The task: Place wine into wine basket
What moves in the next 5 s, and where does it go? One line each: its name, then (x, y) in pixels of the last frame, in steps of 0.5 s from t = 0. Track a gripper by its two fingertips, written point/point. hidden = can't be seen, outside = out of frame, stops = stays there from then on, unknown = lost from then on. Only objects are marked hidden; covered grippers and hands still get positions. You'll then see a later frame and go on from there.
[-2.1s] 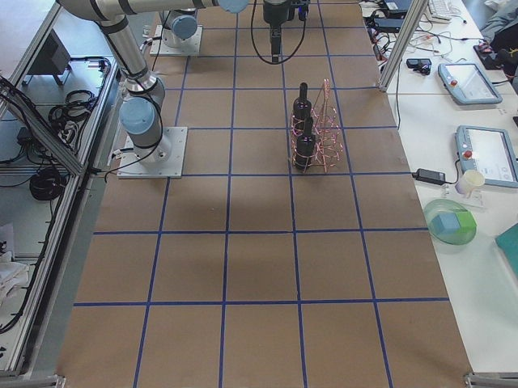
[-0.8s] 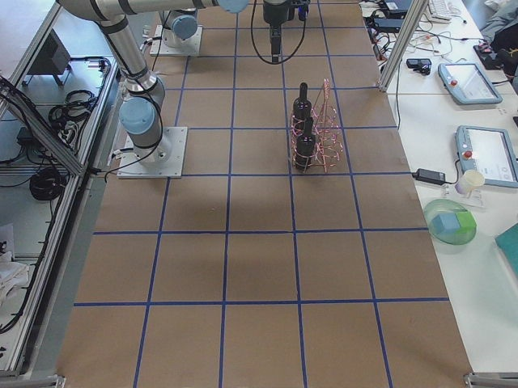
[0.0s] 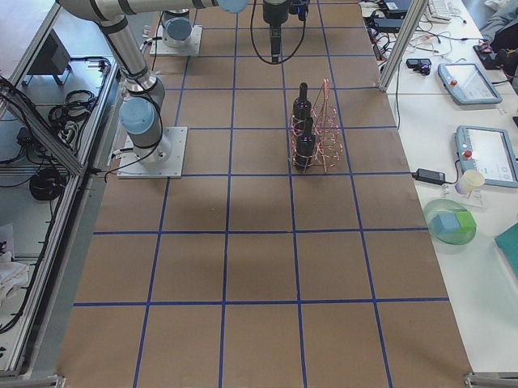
dark wine bottle: hidden hidden hidden (262, 41) (254, 48) (252, 52) (249, 53) (246, 54) stops
robot's left gripper: outside outside (275, 3)/(276, 7) (262, 21)/(262, 25) (256, 28)/(256, 32) (254, 31)/(254, 35) (252, 32)/(252, 36) (252, 32)/(252, 37) (251, 22)/(251, 33) outside/(265, 1) outside
robot's right gripper: (275, 46)/(276, 62) (275, 46)/(276, 62) (275, 46)/(276, 62) (276, 46)/(276, 62) (275, 46)/(276, 62) (275, 46)/(276, 62) (275, 46)/(276, 62) (275, 46)/(276, 62) (274, 44)/(274, 60) (273, 35)/(273, 52) (269, 23)/(269, 41)

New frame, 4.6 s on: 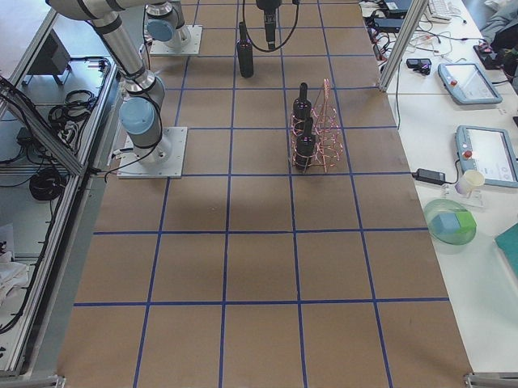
dark wine bottle: (244, 54) (245, 54) (246, 54) (246, 54) (246, 54) (246, 54) (246, 54) (247, 53) (249, 52) (256, 63) (267, 81)
robot's right gripper: (273, 33)/(273, 50) (267, 20)/(266, 37) (264, 3)/(261, 20) (257, 12)/(255, 25) (255, 22)/(256, 34) (249, 25)/(251, 38) (246, 28)/(247, 39) (246, 33)/(246, 37) (250, 28)/(251, 33) (252, 32)/(254, 37) (267, 52)/(269, 57)

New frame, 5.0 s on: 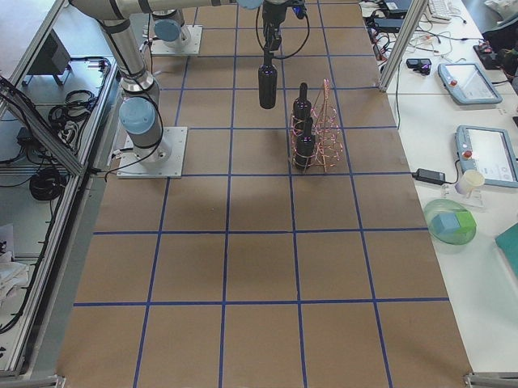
dark wine bottle: (267, 82) (276, 90) (287, 96) (298, 100) (306, 105) (308, 107) (310, 110) (308, 114) (307, 118) (307, 121) (306, 127)
robot's right gripper: (268, 53)/(270, 58) (275, 61)/(278, 66) (288, 69)/(291, 75) (303, 71)/(307, 77) (307, 75)/(311, 81) (310, 78)/(314, 84) (311, 80)/(315, 86) (311, 82)/(315, 88) (310, 87)/(314, 93) (311, 91)/(315, 97) (311, 104)/(314, 110)

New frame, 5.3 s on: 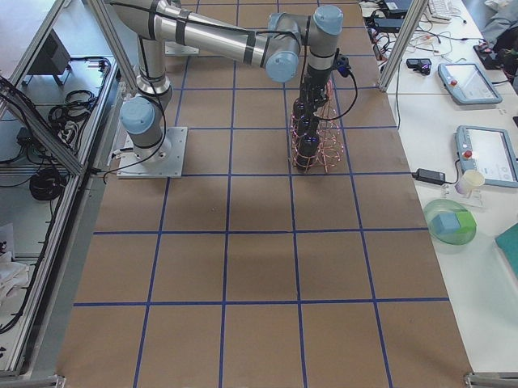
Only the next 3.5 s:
robot's right gripper: (310, 105)/(314, 111) (310, 94)/(318, 107) (301, 66)/(312, 82) (278, 39)/(284, 55) (269, 27)/(273, 42) stops

